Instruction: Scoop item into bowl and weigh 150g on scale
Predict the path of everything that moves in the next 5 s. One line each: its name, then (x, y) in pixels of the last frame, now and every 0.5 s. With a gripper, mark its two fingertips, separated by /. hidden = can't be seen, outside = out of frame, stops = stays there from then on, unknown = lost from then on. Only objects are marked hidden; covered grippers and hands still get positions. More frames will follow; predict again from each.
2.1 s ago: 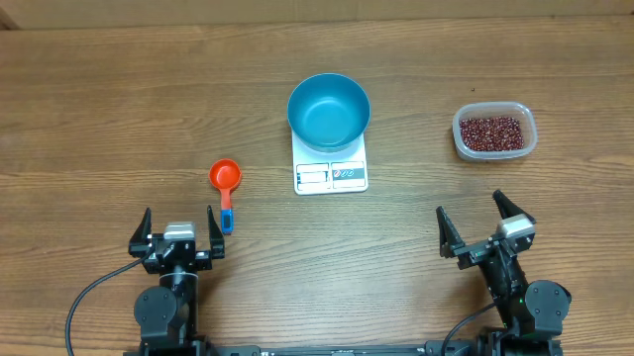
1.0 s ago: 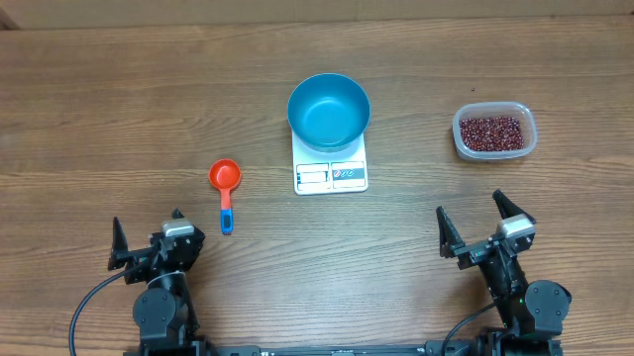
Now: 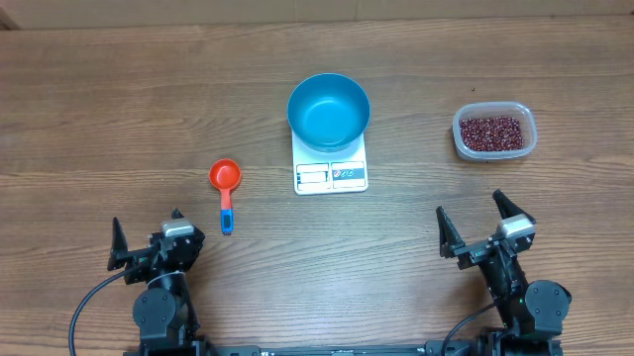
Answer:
robot's left gripper: (118, 220)/(174, 212) (118, 220)/(174, 212) (118, 220)/(174, 212) (118, 220)/(174, 212) (123, 218)/(180, 211) (126, 222)/(183, 215) (121, 226)/(180, 216) (122, 211)/(181, 205) (131, 191)/(188, 191) (138, 188)/(194, 189) (139, 188)/(194, 189)

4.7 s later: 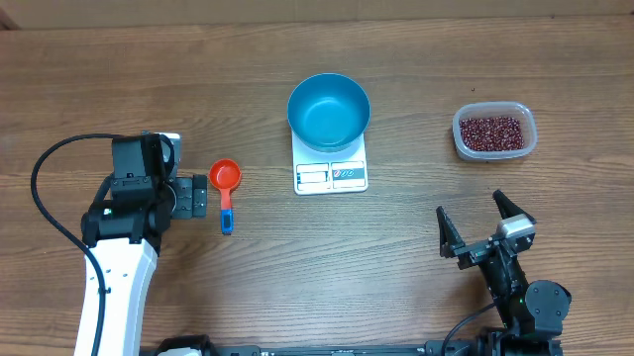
robot's left gripper: (139, 188)/(194, 189) (139, 187)/(194, 189) (139, 187)/(194, 189) (142, 187)/(196, 188) (146, 186)/(200, 188) (142, 180)/(198, 182) (142, 176)/(197, 179) (151, 169)/(204, 172) (156, 177)/(206, 178) (168, 184)/(213, 185) (169, 184)/(214, 185)

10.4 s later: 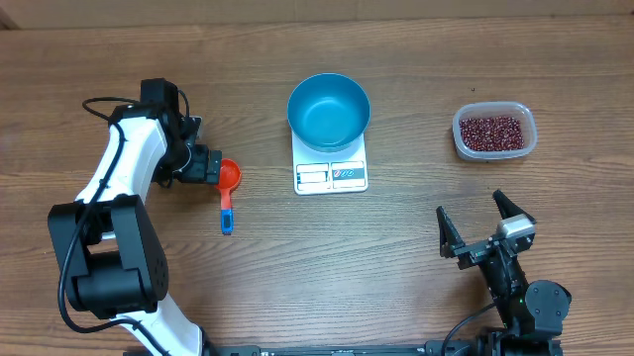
robot's left gripper: (171, 178)/(216, 179) (171, 178)/(216, 179) (171, 178)/(216, 179) (171, 176)/(216, 177) (171, 175)/(215, 176) (175, 173)/(219, 173) (176, 171)/(220, 171) (179, 176)/(222, 177) (180, 181)/(223, 182) (199, 178)/(204, 178) (202, 177)/(202, 177)

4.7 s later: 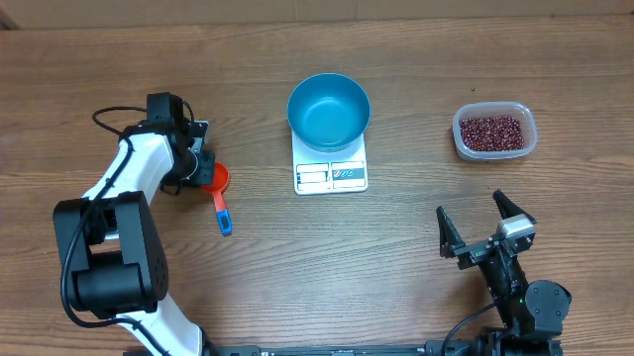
red scoop with blue handle tip: (217, 191) (218, 191) (218, 160) (234, 151) (252, 146) (258, 141) (280, 140) (307, 140) (333, 140) (347, 140) (357, 140)
robot's left gripper: (201, 178)/(202, 178) (203, 179)/(204, 179) (200, 151)/(200, 151) (214, 152)/(215, 151) (238, 145)/(238, 145) (244, 142)/(244, 142) (244, 141)/(244, 141) (263, 137)/(263, 137) (311, 140)/(312, 140) (337, 147)/(337, 147) (338, 144)/(338, 144)
robot's right gripper: (442, 208)/(494, 192) (442, 208)/(494, 192) (442, 208)/(494, 192) (442, 208)/(494, 192) (441, 208)/(493, 188) (442, 210)/(483, 194) (437, 186)/(471, 177) (413, 154)/(418, 161) (367, 169)/(377, 180) (364, 166)/(381, 173) (373, 154)/(387, 159)

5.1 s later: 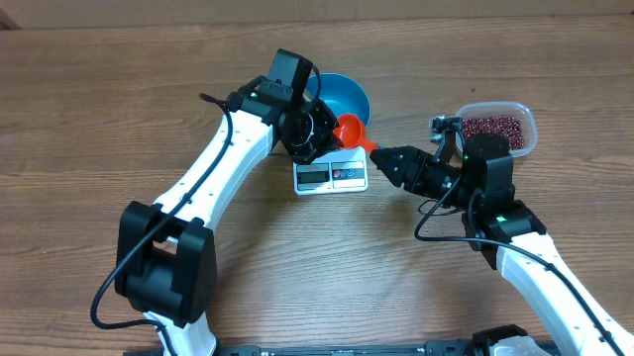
red scoop with blue handle tip: (360, 139) (366, 141) (369, 143) (369, 143) (369, 152) (421, 148) (458, 146) (495, 143) (525, 141) stops
robot's left gripper: (340, 143)/(340, 143) (350, 146)/(350, 146) (350, 146)/(350, 146) (329, 157)/(362, 123) (296, 118)/(332, 89) (287, 112)/(329, 95) (311, 132)/(312, 132) (327, 155)/(327, 155) (332, 174)/(332, 174) (332, 174)/(333, 174) (336, 169)/(337, 169)
robot's right gripper: (374, 155)/(386, 159) (380, 156)/(382, 157) (381, 156)/(381, 156) (381, 156)/(381, 156) (382, 163)/(382, 163) (431, 160)/(431, 160) (491, 166)/(491, 166) (513, 163)/(513, 163) stops

